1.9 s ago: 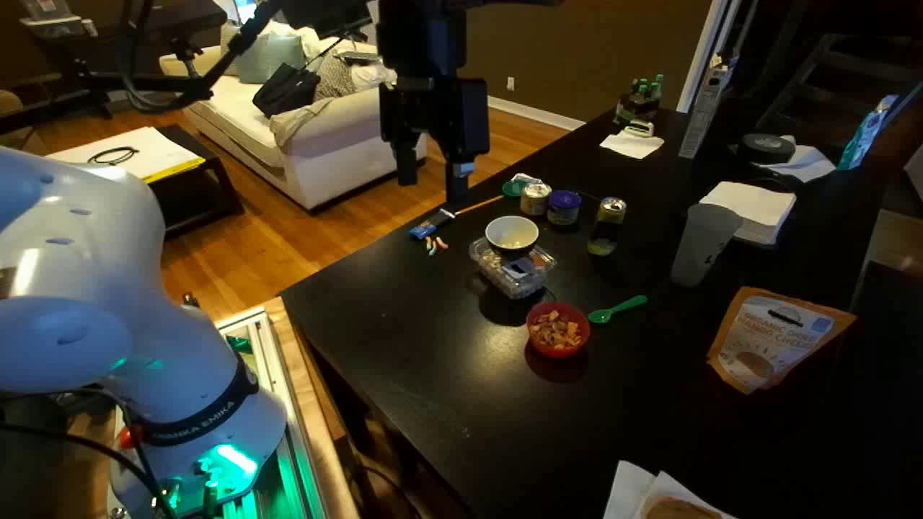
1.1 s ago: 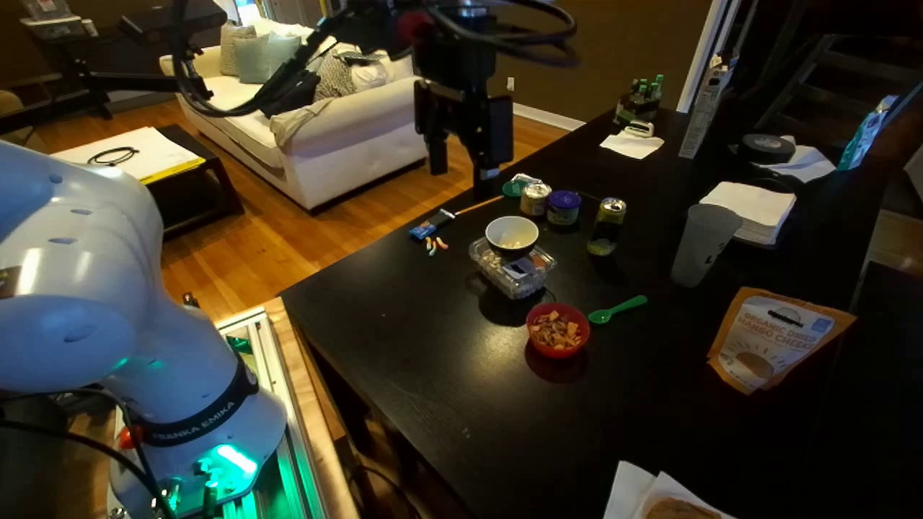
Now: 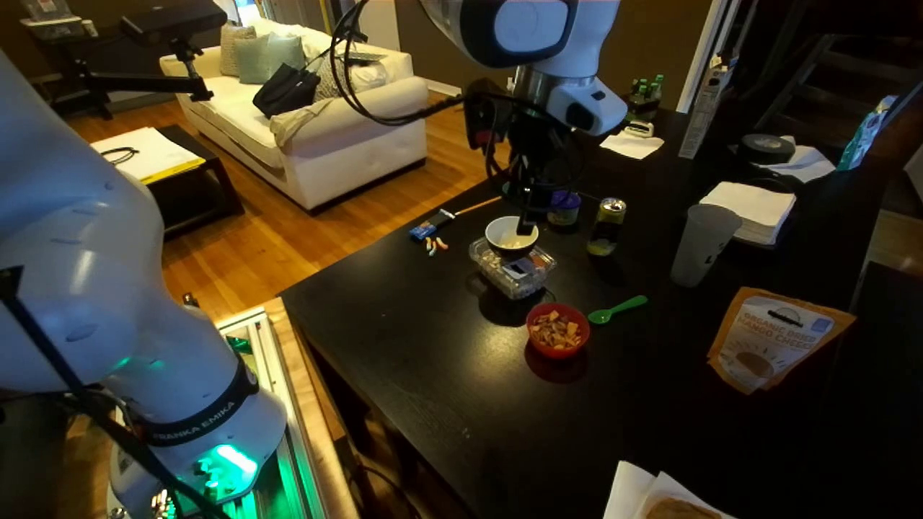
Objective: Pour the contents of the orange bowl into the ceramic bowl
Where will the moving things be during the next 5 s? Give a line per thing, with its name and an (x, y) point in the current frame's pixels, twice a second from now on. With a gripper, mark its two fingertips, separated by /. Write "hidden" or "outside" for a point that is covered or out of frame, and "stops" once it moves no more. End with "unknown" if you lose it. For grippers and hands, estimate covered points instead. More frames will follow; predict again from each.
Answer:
orange plastic bowl: (557, 330) (557, 330) (557, 330) (557, 330) (557, 330) (557, 330) (557, 330) (557, 330) (558, 330) (564, 330) (561, 312)
gripper: (525, 234)/(516, 200) (528, 234)/(519, 200) (523, 248)/(531, 215) (531, 263)/(550, 234) (546, 285)/(566, 257) (559, 301)/(577, 275) (567, 308)/(580, 288) (571, 315)/(579, 302) (572, 317)/(577, 309) (575, 313)/(576, 312) (572, 299)/(572, 298)

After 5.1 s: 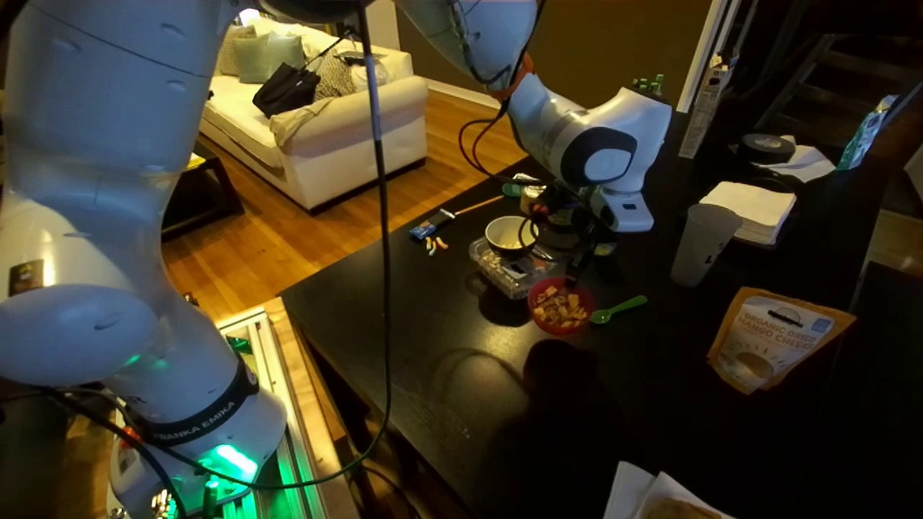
orange plastic bowl: (560, 306) (542, 262) (531, 236) (523, 213) (516, 199) (511, 200) (511, 196) (512, 194) (505, 194) stops
cereal pieces: (560, 308) (542, 265) (531, 241) (522, 219) (515, 206) (510, 207) (509, 203) (510, 200) (504, 199) stops
gripper: (571, 288)/(571, 287) (552, 244)/(552, 244) (528, 211)/(528, 211) (521, 189)/(521, 188) (514, 180)/(513, 179) (505, 184)/(505, 182) (507, 176)/(507, 174) stops

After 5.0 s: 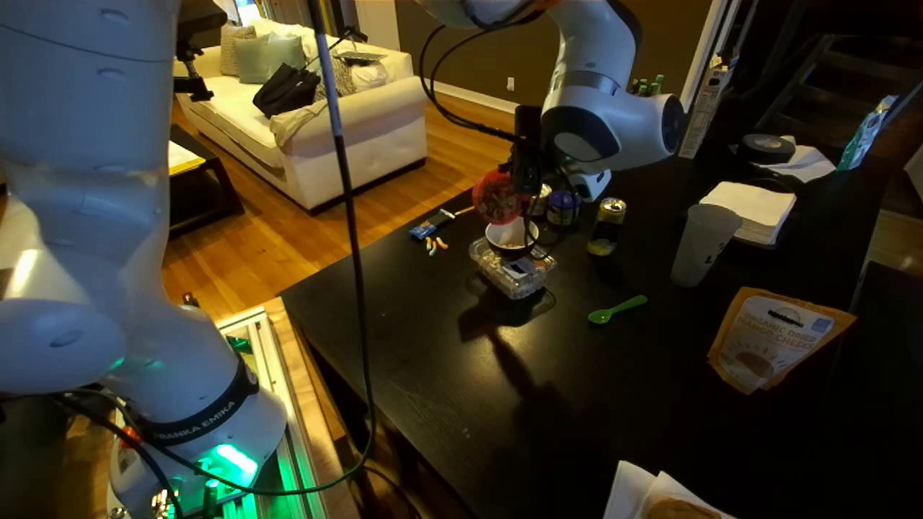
orange plastic bowl: (500, 198) (502, 199) (502, 196) (502, 196) (502, 195) (502, 195) (501, 195) (499, 189) (498, 185) (501, 180) (506, 174)
cereal pieces: (500, 203) (502, 206) (503, 209) (503, 211) (505, 212) (505, 212) (505, 216) (508, 224) (510, 236) stops
gripper: (501, 174)/(501, 172) (506, 178)/(506, 176) (508, 175)/(508, 173) (507, 174)/(508, 172) (507, 173)/(508, 172) (507, 174)/(508, 173) (506, 175)/(507, 173) (506, 165)/(506, 164) (505, 164)/(506, 163) (508, 163)/(509, 161) (515, 155)/(516, 153)

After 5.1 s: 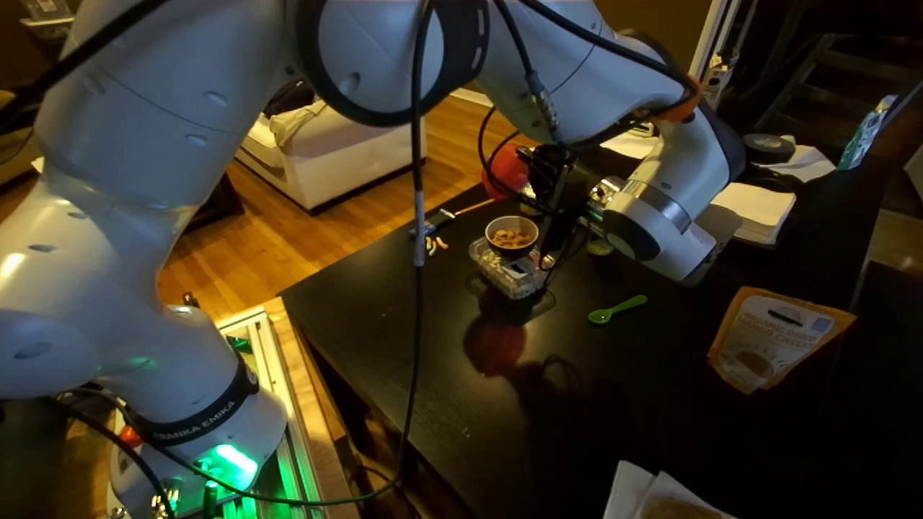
orange plastic bowl: (508, 173) (507, 174) (506, 175) (509, 177) (521, 179) (541, 192) (562, 228) (567, 284) (553, 346) (553, 380) (585, 391)
gripper: (516, 156)/(517, 155) (512, 157)/(513, 155) (514, 157)/(515, 155) (518, 161)/(518, 160) (528, 154)/(528, 152) (543, 162)/(543, 160) (567, 200)/(567, 198) (572, 259)/(572, 257) (558, 328)/(558, 327) (555, 356)/(556, 355) (585, 361)/(585, 360)

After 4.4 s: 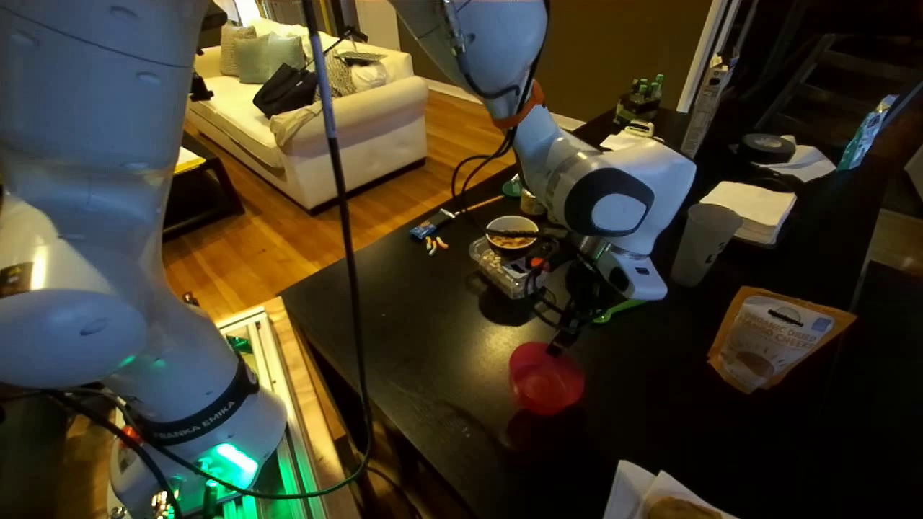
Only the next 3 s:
orange plastic bowl: (547, 378) (578, 389) (610, 401) (623, 406) stops
gripper: (554, 355)/(554, 354) (577, 359)/(577, 358) (615, 371)/(615, 370) (622, 382)/(622, 379) (620, 374)/(618, 352) (608, 294)/(593, 261) (561, 251)/(539, 223)

